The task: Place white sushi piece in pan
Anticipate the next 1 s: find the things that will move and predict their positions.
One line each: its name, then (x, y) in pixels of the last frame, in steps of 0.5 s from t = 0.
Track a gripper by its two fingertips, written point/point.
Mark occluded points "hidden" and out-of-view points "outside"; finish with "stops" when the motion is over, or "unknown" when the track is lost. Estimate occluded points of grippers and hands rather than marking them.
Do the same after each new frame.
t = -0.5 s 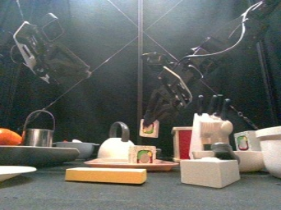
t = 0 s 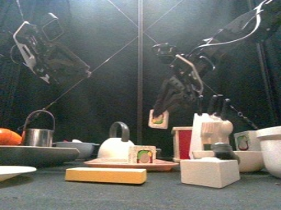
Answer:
white sushi piece: (159, 119) (213, 126) (221, 127)
right gripper: (154, 116)/(156, 114) (209, 123)/(208, 120) (216, 125)/(215, 120)

